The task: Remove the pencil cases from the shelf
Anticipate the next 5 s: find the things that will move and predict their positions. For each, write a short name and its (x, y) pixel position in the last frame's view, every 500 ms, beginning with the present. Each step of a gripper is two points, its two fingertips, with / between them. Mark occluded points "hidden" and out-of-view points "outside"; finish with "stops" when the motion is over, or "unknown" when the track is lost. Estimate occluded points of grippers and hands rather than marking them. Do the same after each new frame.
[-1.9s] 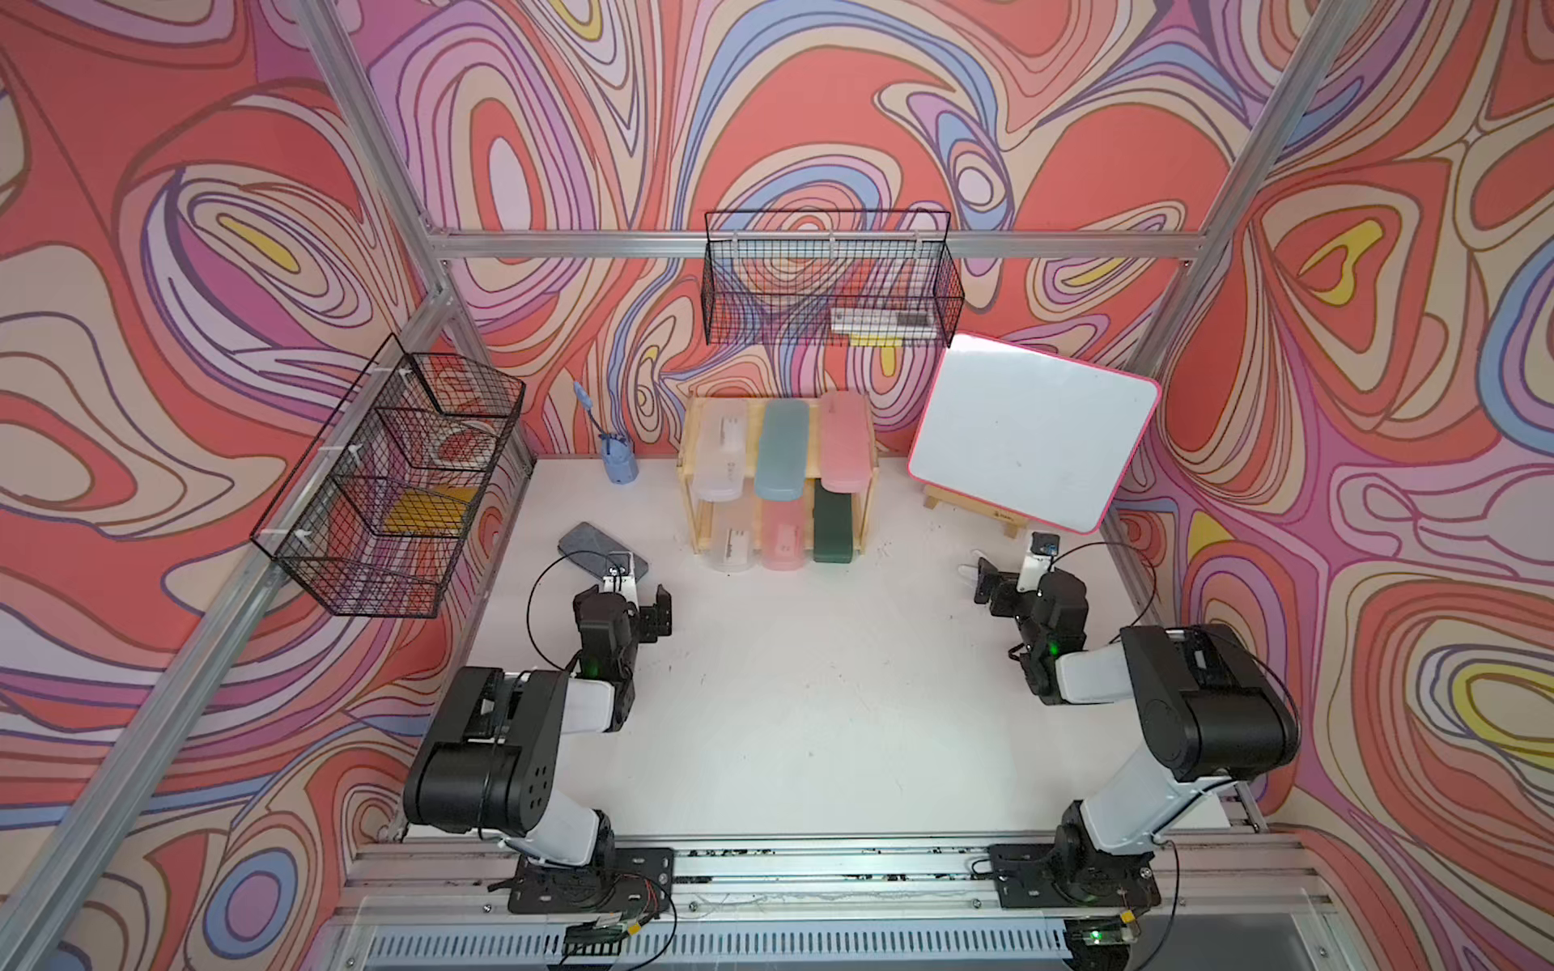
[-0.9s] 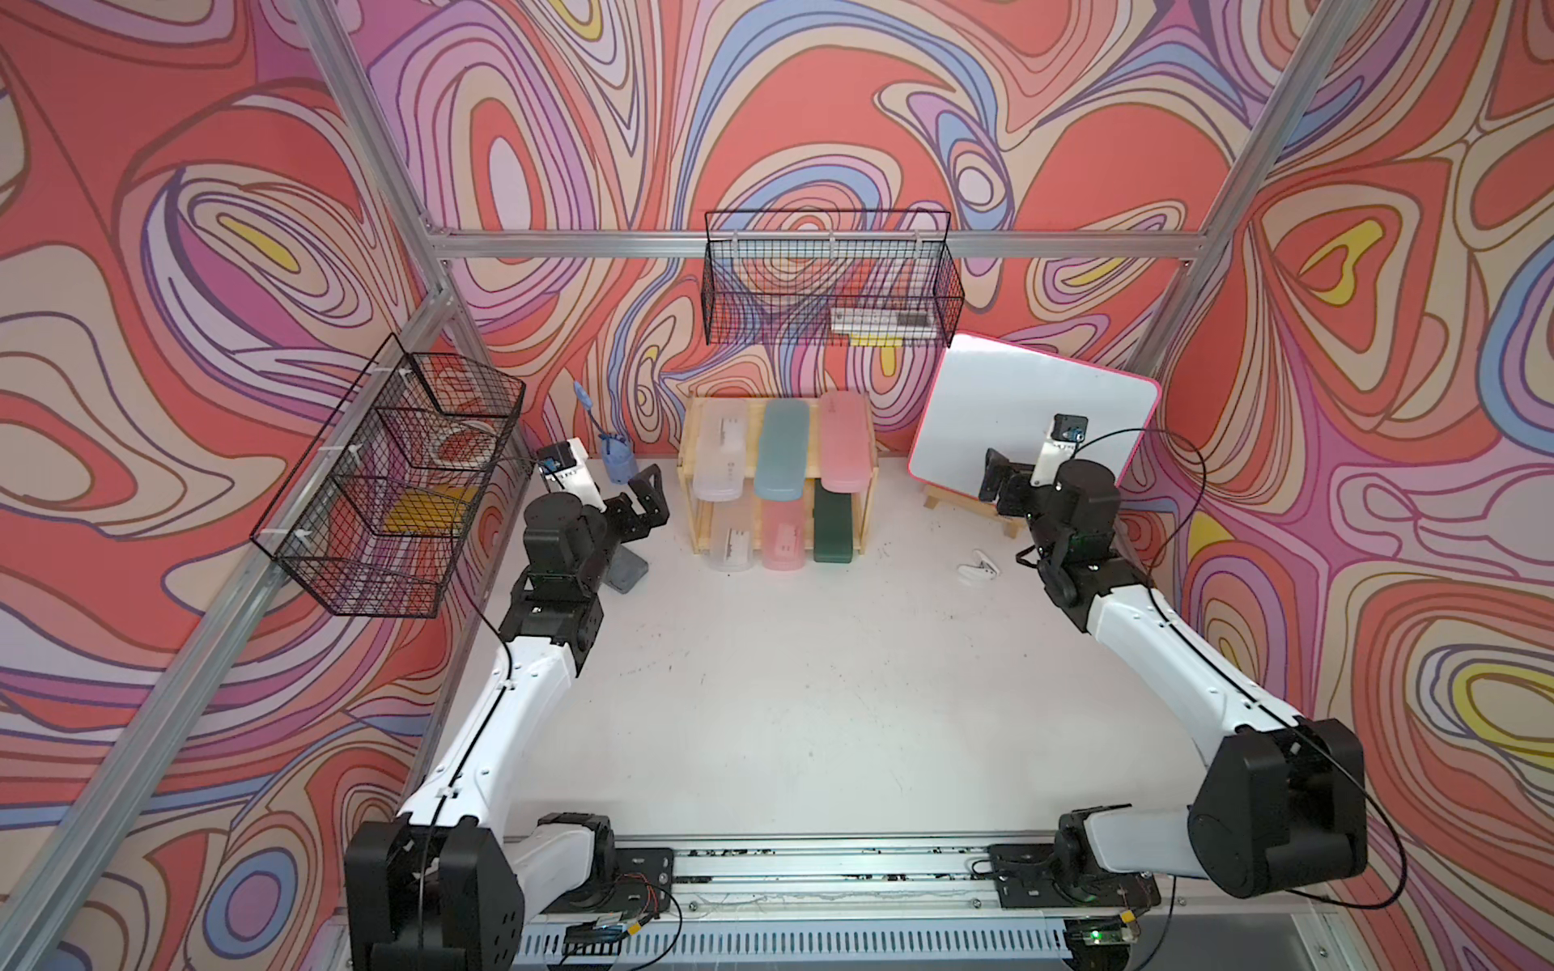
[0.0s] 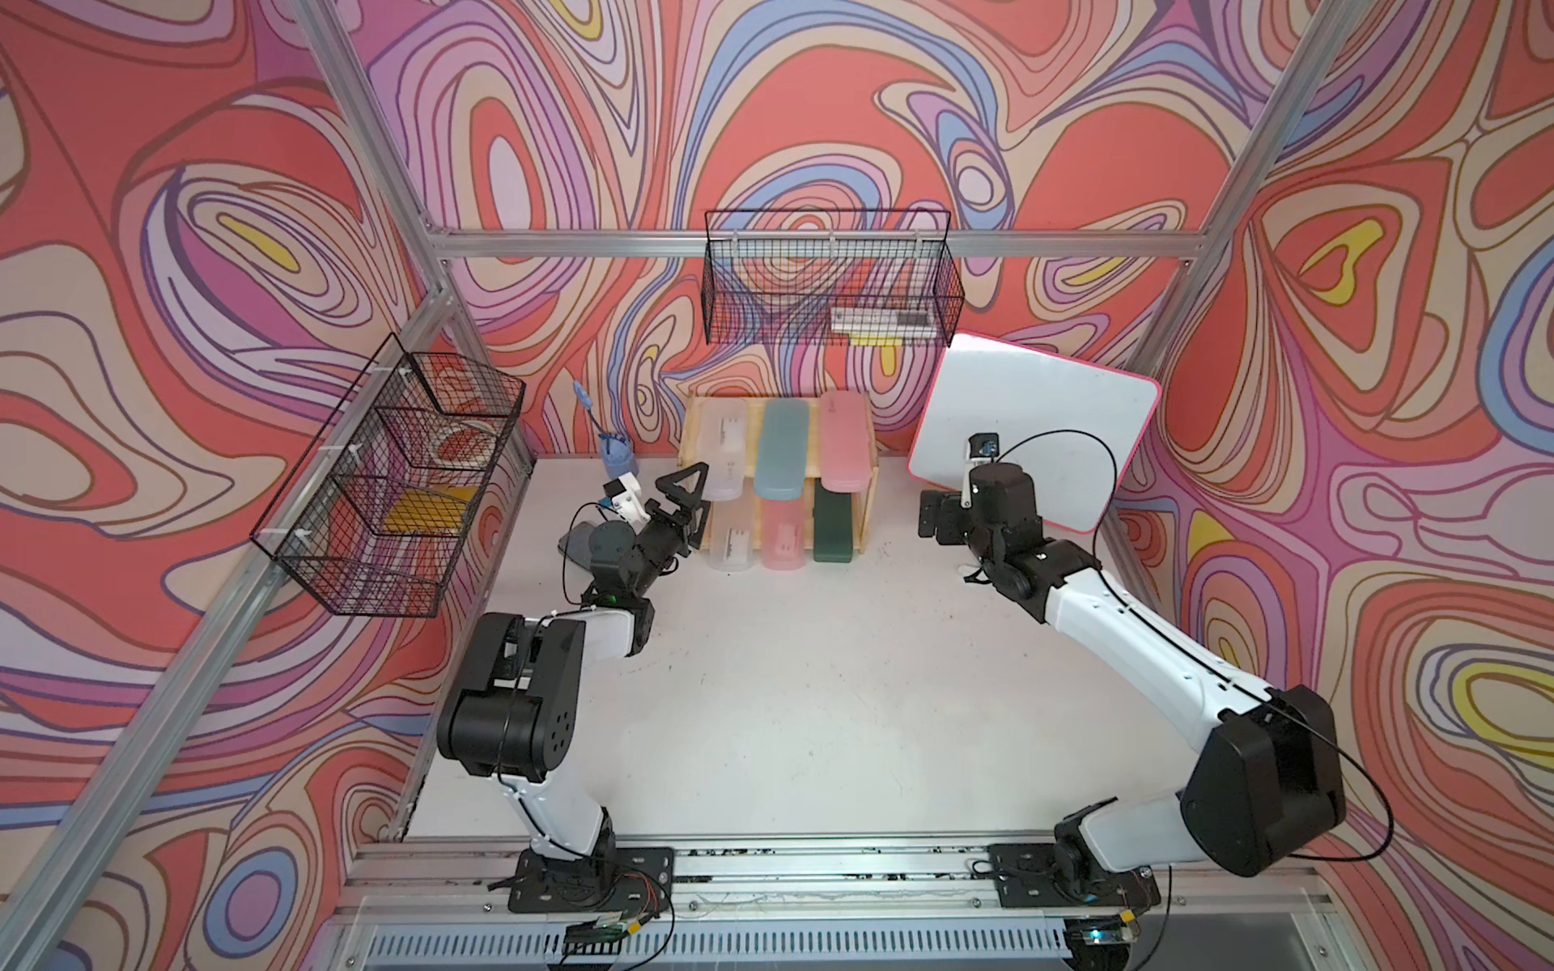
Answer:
frosted clear pencil case: (719, 452) (718, 450) (715, 447) (759, 454) (766, 464) (770, 478) (834, 524) (938, 631) (954, 658) stops
robot's left gripper: (709, 501)/(707, 467) (719, 489)/(721, 476) (711, 495)/(714, 488) (749, 513)/(759, 515) (752, 534)/(765, 538) (742, 536)/(766, 544) (697, 536)/(758, 544) (691, 544)/(754, 550) (685, 546)/(747, 548) (708, 529)/(765, 522) (740, 514)/(773, 487)
robot's right gripper: (924, 497)/(988, 496) (922, 498)/(986, 497) (906, 508)/(969, 504) (825, 448)/(874, 450) (748, 465)/(786, 476) (739, 461)/(767, 473) (819, 518)/(868, 520) (925, 641)/(976, 641) (929, 663)/(981, 661) (927, 634)/(987, 632) (933, 558)/(997, 560)

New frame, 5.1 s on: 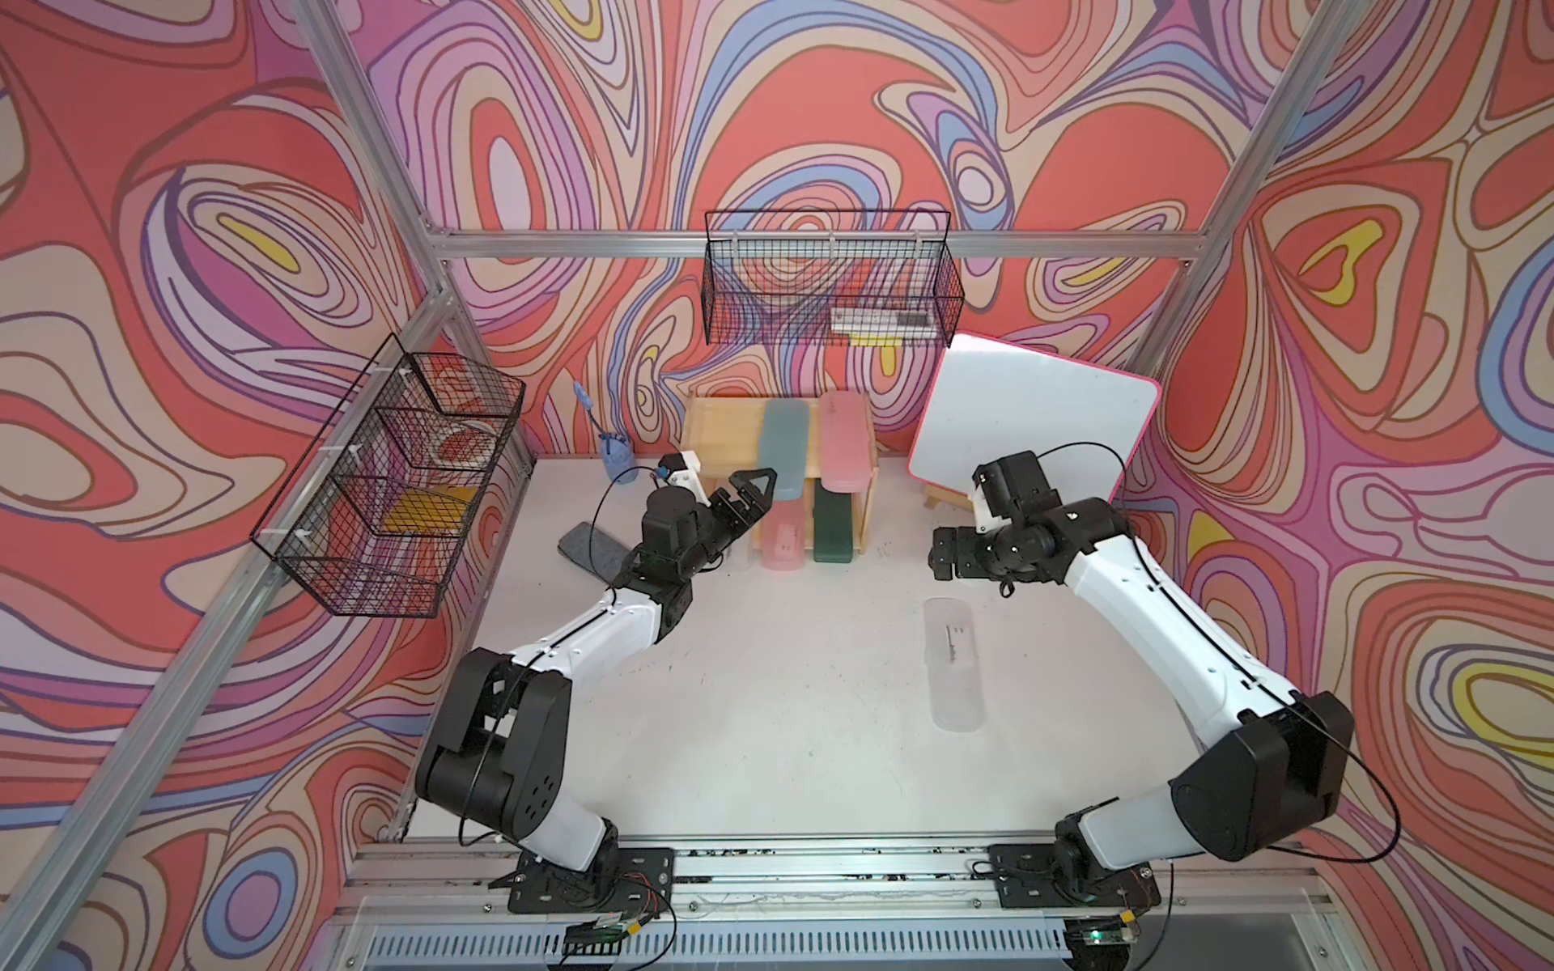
teal pencil case: (782, 449) (782, 449) (780, 451) (771, 457) (772, 486) (765, 497) (762, 502) (798, 535) (882, 653) stops
robot's left gripper: (744, 502)/(774, 473) (759, 498)/(779, 467) (769, 482)/(773, 474) (754, 500)/(757, 496) (767, 546)/(775, 547) (753, 549)/(762, 550) (749, 556)/(759, 557) (711, 554)/(771, 556) (678, 565)/(743, 556) (679, 573)/(741, 562) (710, 549)/(768, 537)
robot's right gripper: (934, 561)/(998, 563) (932, 562)/(996, 564) (930, 564)/(993, 566) (895, 541)/(955, 543) (762, 473)/(806, 481) (746, 486)/(791, 494) (743, 486)/(776, 495) (774, 523)/(816, 528) (855, 646)/(904, 644) (865, 646)/(913, 646) (867, 634)/(928, 633)

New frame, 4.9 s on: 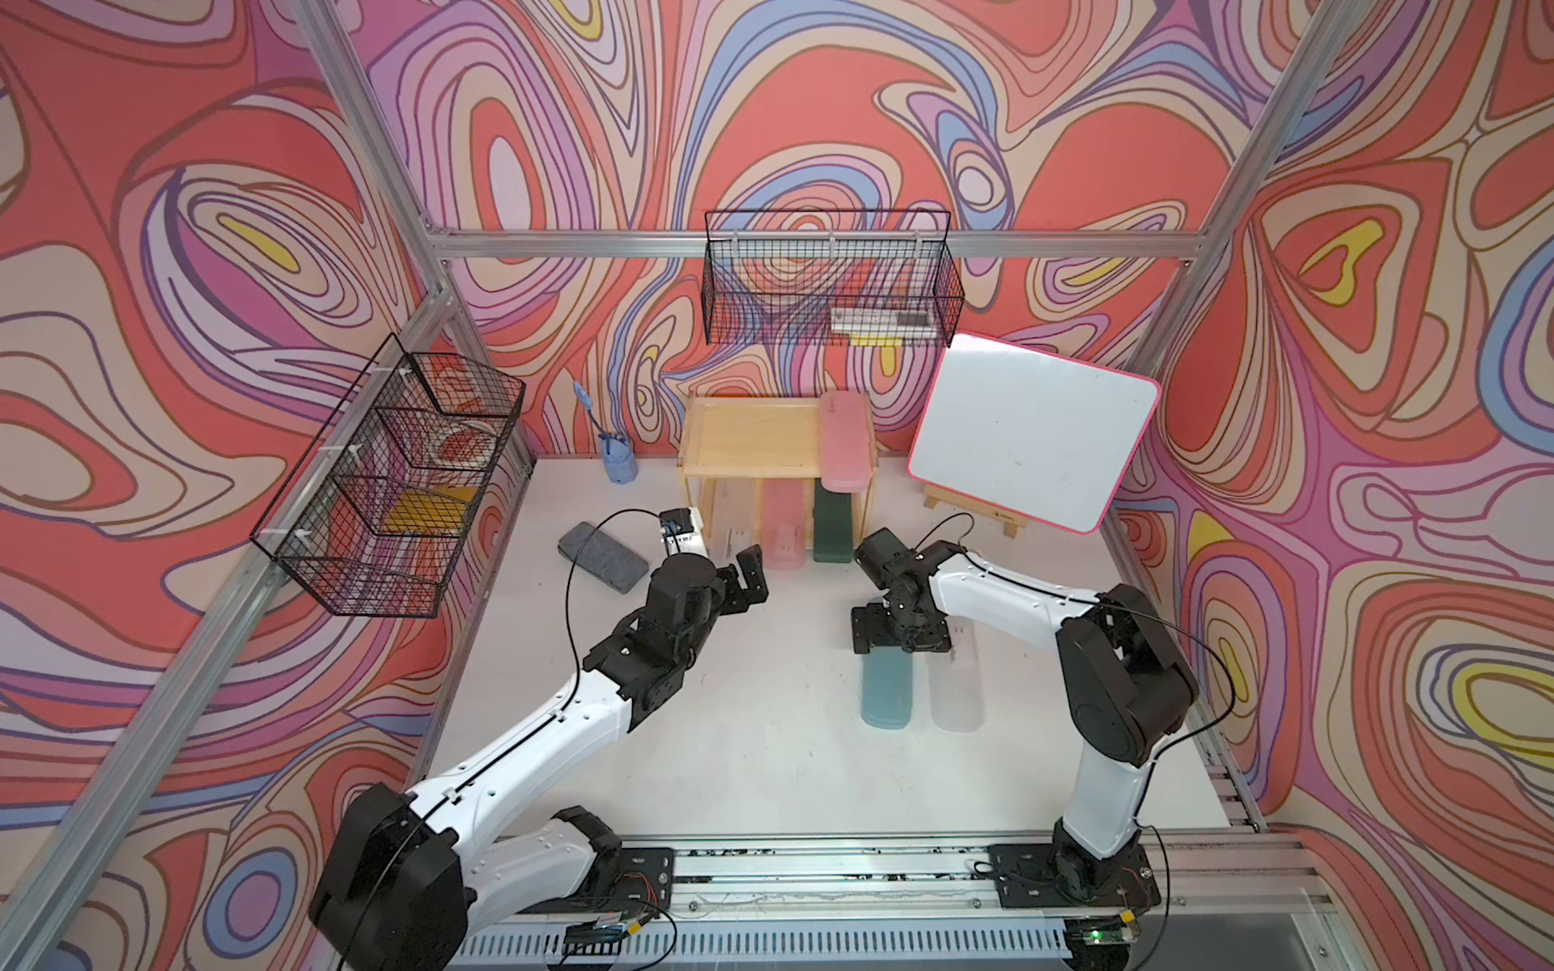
pink pencil case: (843, 442) (843, 442) (843, 442) (843, 442) (843, 438) (831, 451) (834, 483) (836, 499) (833, 503) (831, 507) (842, 548)
robot's left gripper: (698, 559)/(758, 549) (775, 526)/(812, 502) (814, 502)/(836, 470) (830, 497)/(848, 466) (842, 483)/(850, 467) (837, 483)/(840, 477) (835, 552)/(842, 551) (826, 556)/(834, 557) (826, 564)/(834, 565) (824, 564)/(833, 565) (759, 566)/(808, 562)
robot's right gripper: (862, 648)/(922, 647) (912, 531)/(979, 539) (917, 537)/(984, 544) (919, 544)/(985, 551) (923, 544)/(988, 550) (921, 545)/(986, 551) (857, 490)/(904, 505) (827, 484)/(873, 502) (810, 483)/(853, 502) (808, 494)/(846, 510) (817, 520)/(858, 533)

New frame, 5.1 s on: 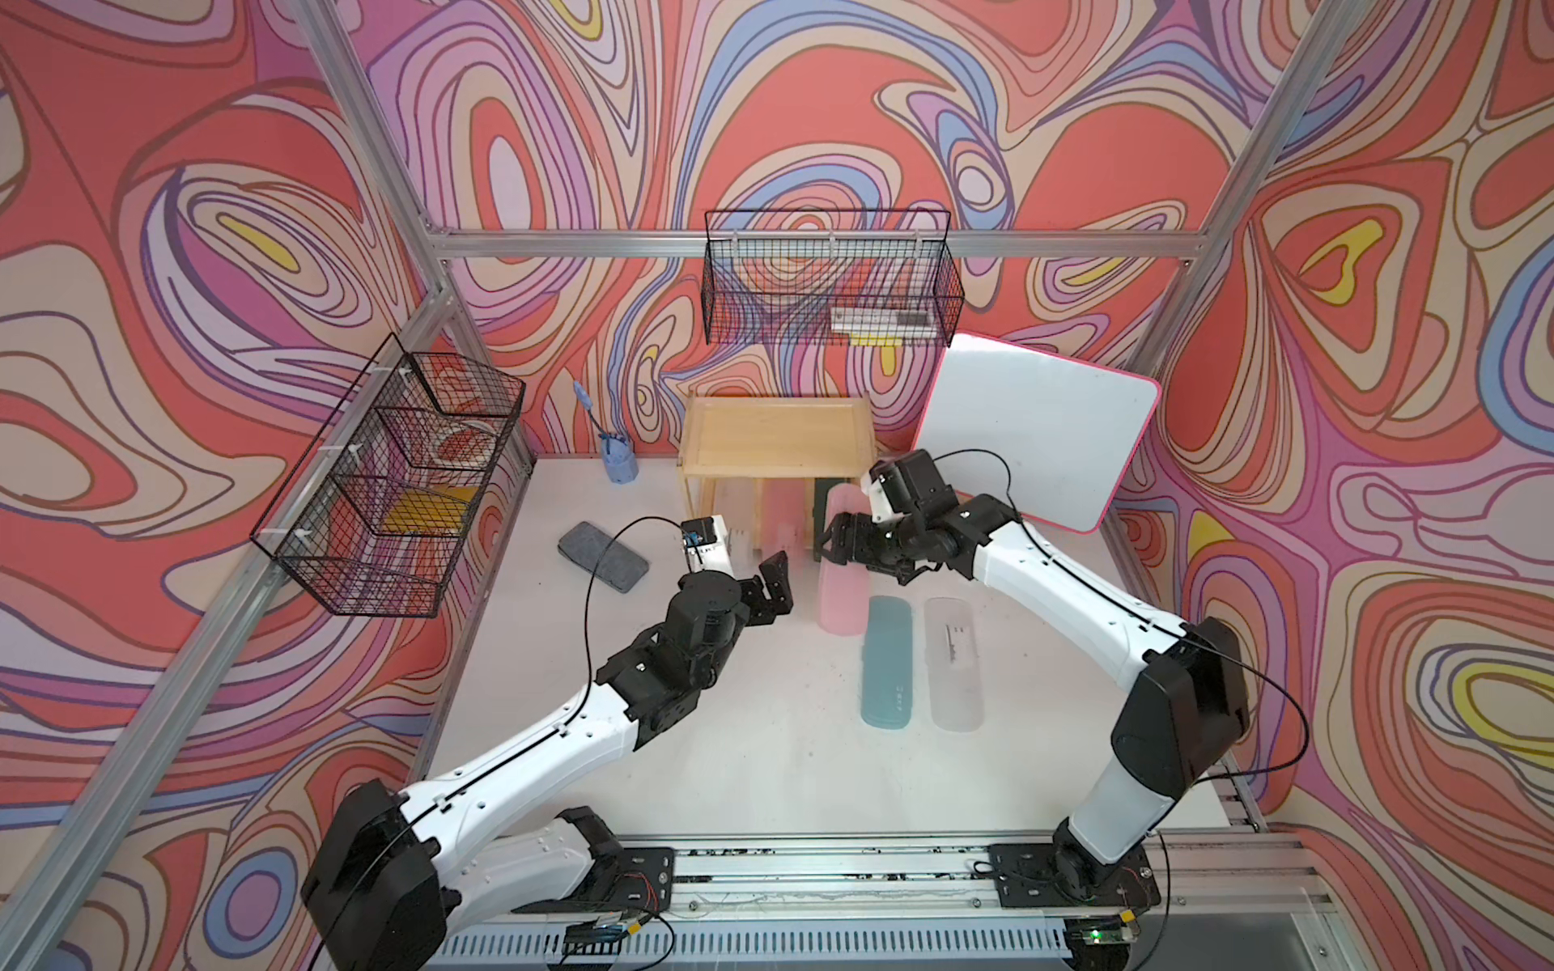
pink pencil case: (845, 558) (813, 641) (825, 663) stops
frosted clear pencil case: (733, 522) (733, 522) (733, 522) (733, 522) (733, 522) (733, 522) (733, 522) (733, 522) (732, 528) (741, 552) (716, 563)
robot's left gripper: (727, 563)/(783, 555) (674, 581)/(734, 568) (678, 590)/(738, 578) (679, 593)/(739, 579) (661, 625)/(706, 593) (711, 590)/(730, 552) (721, 567)/(727, 538) (720, 560)/(723, 545) (722, 547)/(724, 539) (729, 593)/(732, 586) (705, 610)/(714, 607)
robot's right gripper: (818, 549)/(861, 560) (788, 634)/(834, 638) (800, 653)/(847, 656) (802, 658)/(860, 661) (798, 598)/(860, 598) (807, 589)/(869, 586) (812, 593)/(874, 588) (810, 594)/(873, 589) (810, 594)/(873, 588) (793, 592)/(854, 588) (737, 582)/(791, 586)

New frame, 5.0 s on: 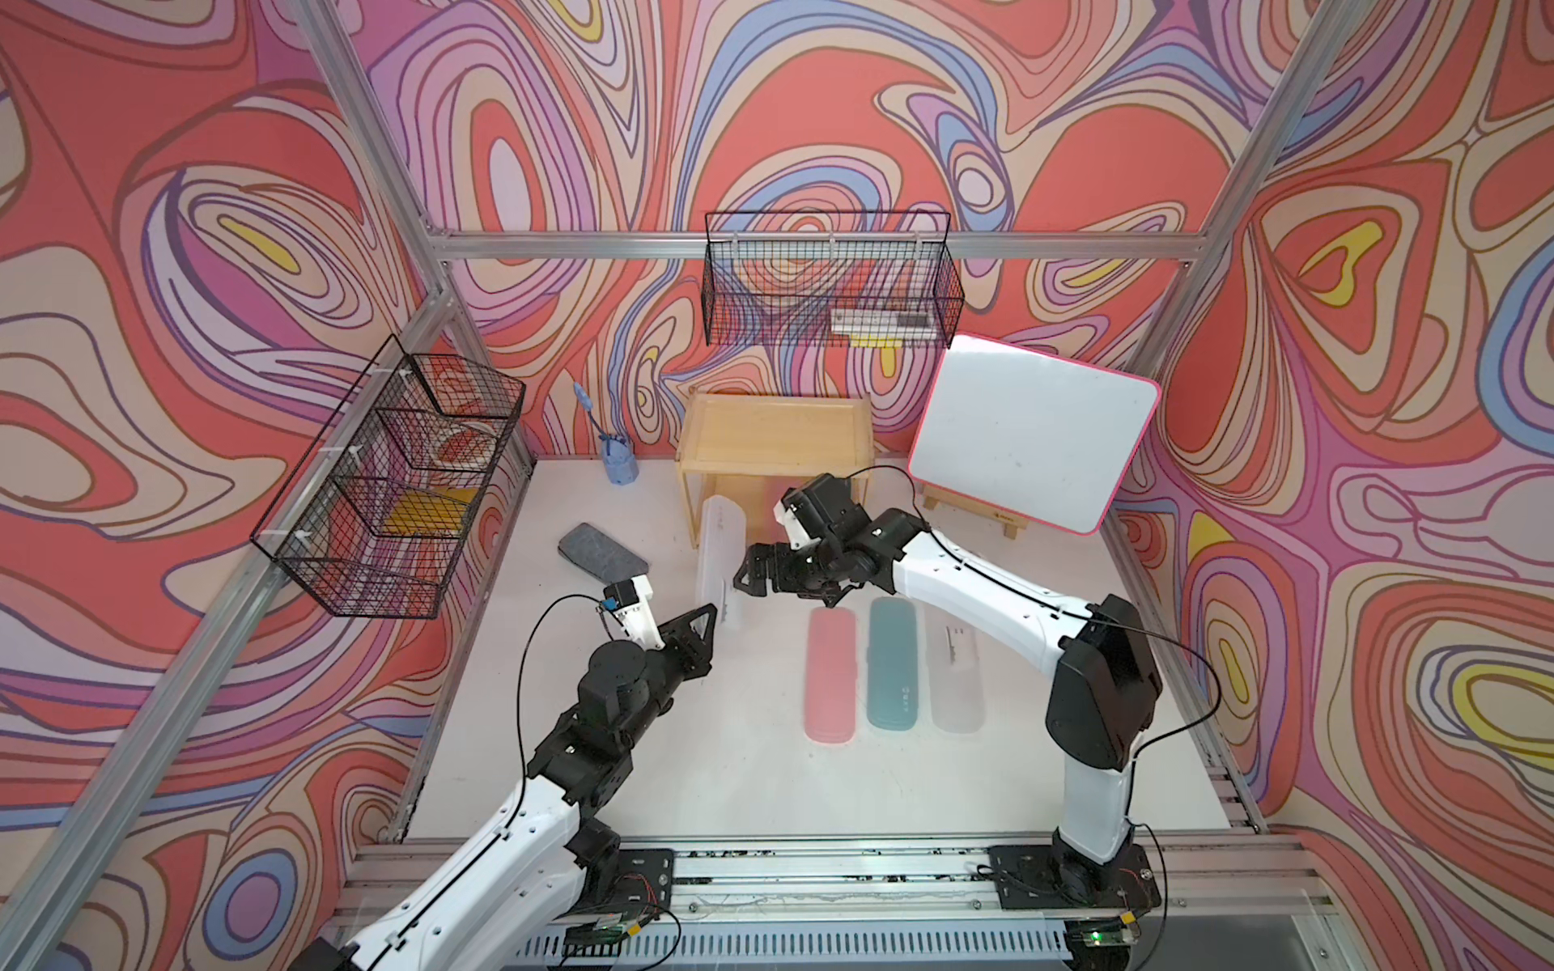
frosted clear pencil case: (716, 563) (709, 590) (709, 590) (715, 594) (769, 616) (868, 637) (796, 663) (767, 666) stops
robot's left gripper: (705, 610)/(714, 607) (698, 630)/(707, 627) (696, 631)/(706, 629) (696, 633)/(705, 630) (667, 643)/(704, 631) (669, 651)/(708, 637) (666, 655)/(707, 640) (666, 657)/(708, 642) (661, 658)/(707, 641) (705, 585)/(743, 558) (754, 556)/(780, 526)
robot's right gripper: (737, 582)/(791, 586) (703, 575)/(752, 586) (690, 576)/(735, 591) (691, 576)/(726, 590) (743, 599)/(787, 602) (842, 627)/(890, 619) (770, 647)/(818, 646) (745, 651)/(792, 653) (742, 652)/(801, 653) (809, 519)/(874, 529) (866, 521)/(932, 532)

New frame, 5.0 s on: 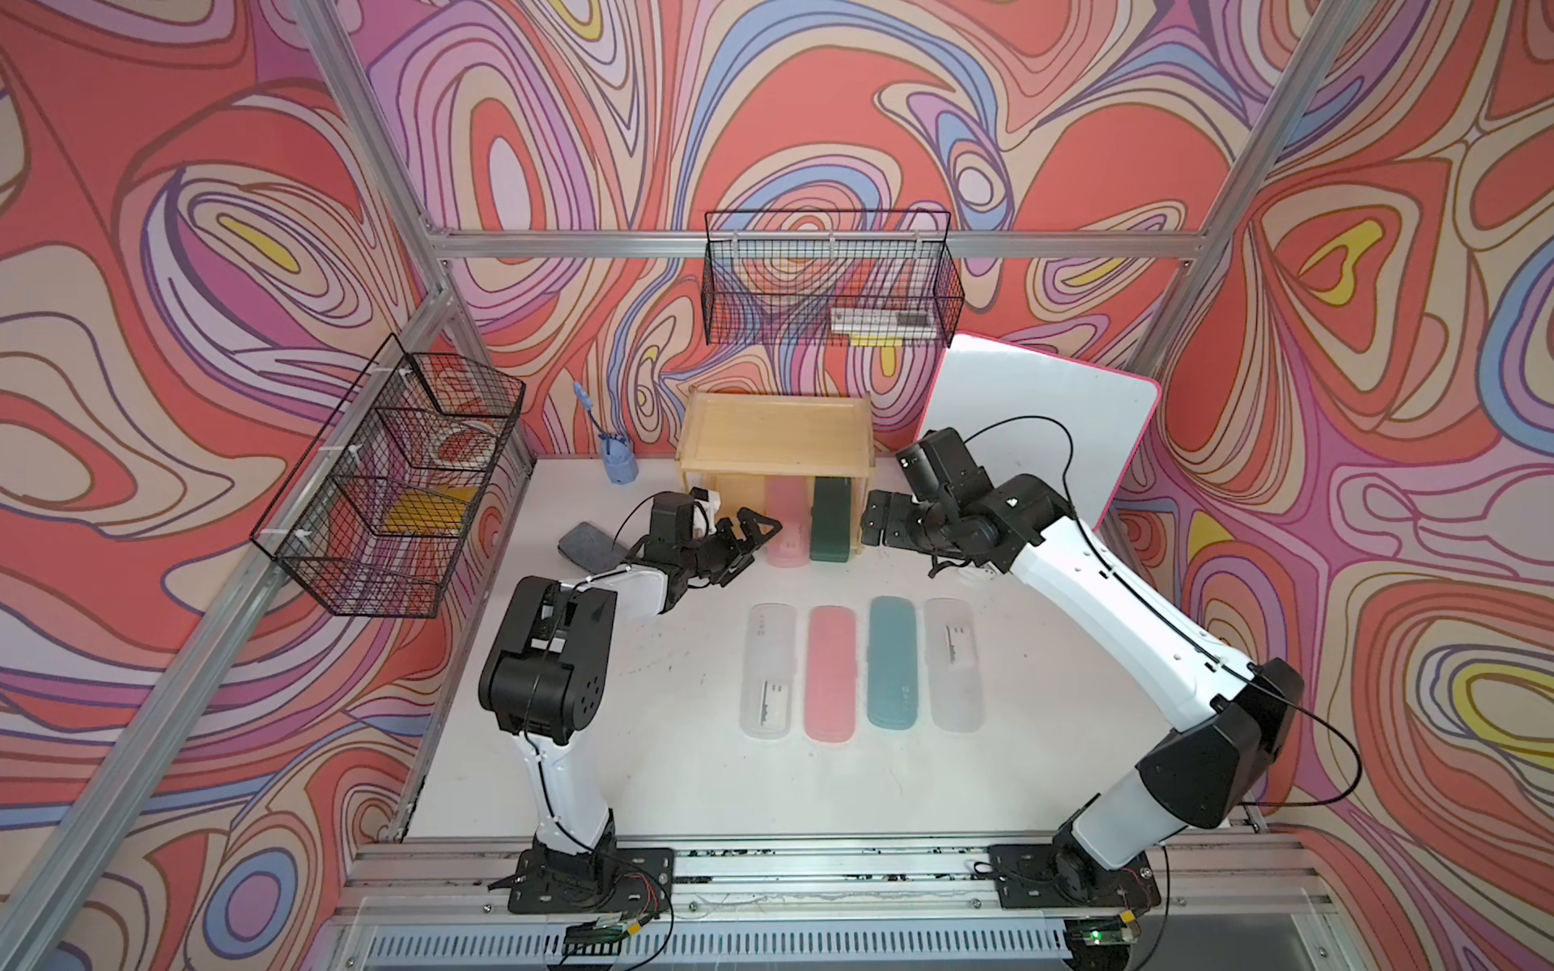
translucent pink pencil case: (784, 519) (784, 519) (784, 519) (784, 519) (784, 519) (782, 519) (755, 529) (748, 594) (736, 608) stops
robot's left gripper: (754, 556)/(780, 526) (760, 567)/(786, 535) (772, 566)/(797, 535) (779, 559)/(796, 532) (782, 557)/(792, 539) (784, 552)/(789, 543) (762, 565)/(767, 557) (756, 638)/(764, 632) (736, 657)/(745, 652) stops
robot's right gripper: (866, 521)/(932, 532) (877, 513)/(942, 525) (882, 510)/(948, 522) (885, 510)/(951, 522) (885, 519)/(951, 530) (884, 520)/(950, 530) (866, 526)/(929, 536) (774, 553)/(829, 559) (720, 581)/(771, 587) (710, 593)/(760, 600) (708, 601)/(748, 607)

